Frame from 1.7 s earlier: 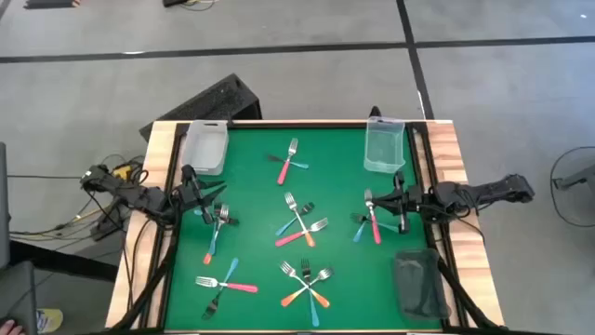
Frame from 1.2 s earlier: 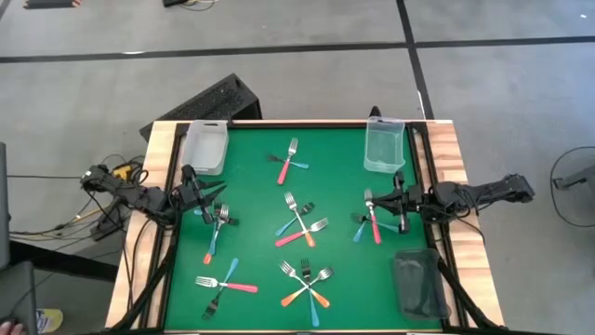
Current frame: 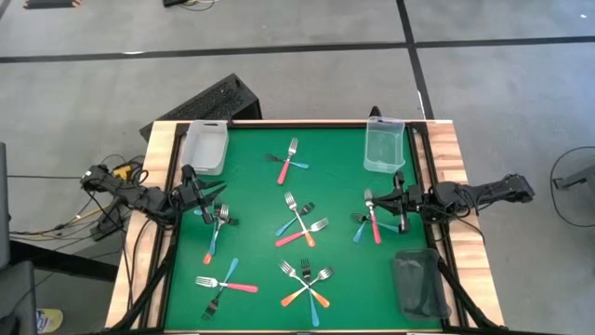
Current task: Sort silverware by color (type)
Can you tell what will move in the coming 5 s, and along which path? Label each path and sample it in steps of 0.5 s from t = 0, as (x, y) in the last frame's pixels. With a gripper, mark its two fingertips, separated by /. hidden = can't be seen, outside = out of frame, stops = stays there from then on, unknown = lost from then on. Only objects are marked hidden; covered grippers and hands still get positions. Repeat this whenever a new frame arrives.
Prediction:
blue-handled fork: (375, 222) (375, 222) (375, 222) (375, 222) (375, 222) (375, 222) (375, 222) (378, 221) (373, 193) hidden hidden
robot's left gripper: (225, 182)/(226, 186) (225, 183)/(226, 186) (225, 182)/(226, 185) (222, 170)/(224, 173) (224, 164)/(226, 167) (215, 155)/(217, 157) (213, 153)/(216, 155) (218, 158)/(220, 160) (211, 152)/(213, 154) (223, 162)/(225, 165) (225, 165)/(226, 168)
robot's right gripper: (372, 203)/(372, 201) (372, 203)/(372, 201) (374, 181)/(374, 180) (375, 173)/(376, 172) (370, 194)/(372, 192) (378, 219)/(381, 215) (379, 226)/(383, 219) (382, 226)/(384, 221) (372, 211)/(372, 211) (371, 149)/(372, 148) (385, 146)/(387, 146)

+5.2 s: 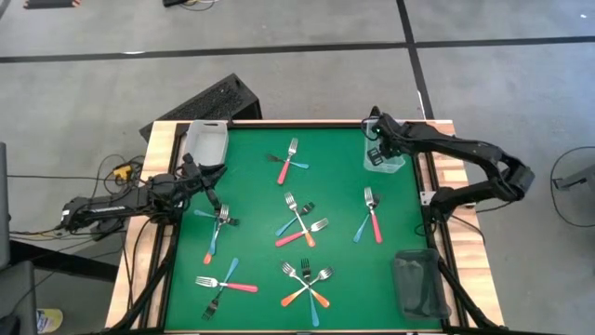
pink-handled fork: (373, 216) (373, 216) (373, 216) (373, 216) (373, 216) (371, 215) (360, 209) (350, 203) (320, 199) (287, 196) (261, 185)
robot's left gripper: (225, 166)/(227, 168) (226, 168)/(228, 170) (227, 169)/(228, 171) (230, 174)/(231, 176) (238, 187)/(239, 190) (238, 187)/(239, 190) (238, 184)/(239, 187) (238, 182)/(240, 187) (249, 185)/(250, 193) (276, 190)/(278, 198) (277, 190)/(277, 191)
robot's right gripper: (384, 149)/(388, 147) (370, 163)/(380, 158) (365, 209)/(373, 205) (319, 215)/(326, 209) (336, 219)/(343, 213) (371, 216)/(380, 212) (370, 222)/(377, 219) (357, 210)/(359, 208) (300, 198)/(301, 196) (276, 198)/(277, 196) (277, 199)/(278, 196)

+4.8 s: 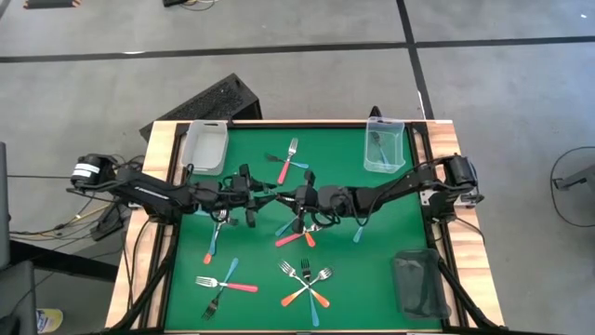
pink-handled fork: (278, 195) (235, 170) (192, 144) hidden (211, 151) stops
robot's left gripper: (276, 187)/(277, 194) (268, 176)/(269, 177) (201, 136)/(202, 136) (195, 142)/(198, 143) (193, 143)/(203, 146) (235, 154)/(242, 161) (254, 186)/(256, 197) (255, 197)/(256, 208) (252, 191)/(255, 202) (250, 185)/(252, 196) (247, 181)/(250, 192)
robot's right gripper: (277, 199)/(278, 196) (278, 201)/(281, 194) (282, 200)/(287, 191) (282, 197)/(286, 188) (286, 209)/(290, 200) (305, 211)/(311, 203) (317, 253)/(321, 244) (310, 267)/(312, 257) (322, 241)/(324, 233) (328, 235)/(331, 227) (332, 245)/(336, 239)

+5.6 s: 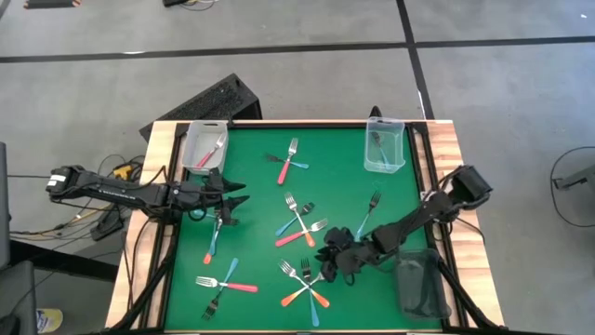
robot's left gripper: (246, 186)/(249, 196) (248, 192)/(250, 202) (236, 151)/(241, 163) (233, 147)/(239, 158) (236, 168)/(240, 179) (238, 189)/(240, 200) (237, 199)/(239, 210) (239, 206)/(241, 217) (239, 208)/(242, 219) (236, 193)/(240, 204) (223, 160)/(230, 170)
robot's right gripper: (315, 259)/(318, 254) (312, 261)/(317, 252) (331, 202)/(337, 193) (331, 186)/(337, 178) (315, 203)/(320, 195) (303, 226)/(307, 220) (299, 232)/(303, 227) (297, 239)/(298, 231) (297, 242)/(297, 232) (305, 241)/(305, 233) (305, 236)/(305, 231)

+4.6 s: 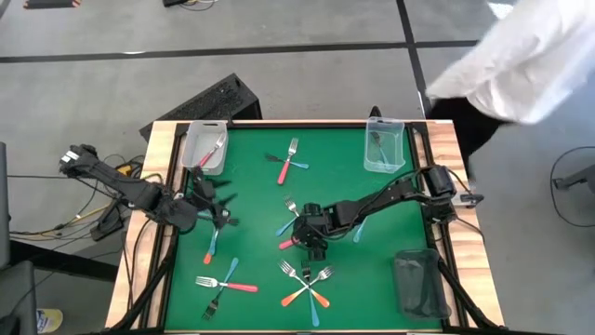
pink-handled fork: (305, 236) (303, 234) (298, 223) (293, 220) (295, 220) (296, 221) (256, 190) (206, 152) (202, 150) stops
robot's left gripper: (231, 180)/(237, 191) (226, 165)/(233, 175) (247, 193)/(251, 204) (272, 210)/(271, 222) (283, 212)/(281, 223) (283, 215)/(282, 216) (259, 178)/(260, 179) (209, 149)/(210, 150) (197, 146)/(205, 148) (216, 155)/(224, 161) (243, 195)/(246, 205)
robot's right gripper: (306, 240)/(305, 233) (305, 235)/(305, 231) (297, 229)/(297, 227) (291, 223)/(292, 221) (288, 224)/(288, 222) (287, 224)/(288, 221) (291, 210)/(295, 203) (298, 213)/(301, 207) (300, 216)/(304, 210) (300, 220)/(304, 214) (295, 233)/(298, 226)

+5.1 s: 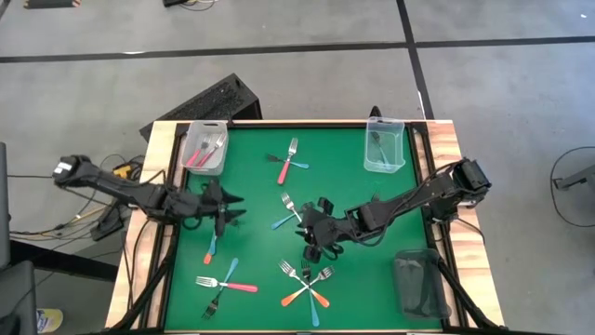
orange-handled fork: (299, 219) (299, 219) (300, 221) (304, 218) (323, 222) (390, 249) (417, 279) (416, 283) stops
blue-handled fork: (292, 216) (292, 216) (292, 216) (292, 216) (304, 220) stops
robot's left gripper: (244, 201)/(246, 212) (245, 204)/(249, 214) (244, 197)/(249, 206) (242, 196)/(247, 206) (238, 191)/(243, 200) (234, 185)/(240, 193) (235, 183)/(241, 192) (237, 182)/(243, 191) (239, 186)/(244, 195) (244, 196)/(249, 205) (250, 198)/(254, 208)
robot's right gripper: (295, 233)/(298, 227) (307, 213)/(311, 207) (299, 223)/(306, 215) (301, 219)/(305, 214) (321, 222)/(321, 221) (387, 251)/(389, 251) (419, 280)/(421, 278) (400, 260)/(411, 254) (376, 211)/(387, 205) (379, 198)/(389, 194) (374, 196)/(383, 192)

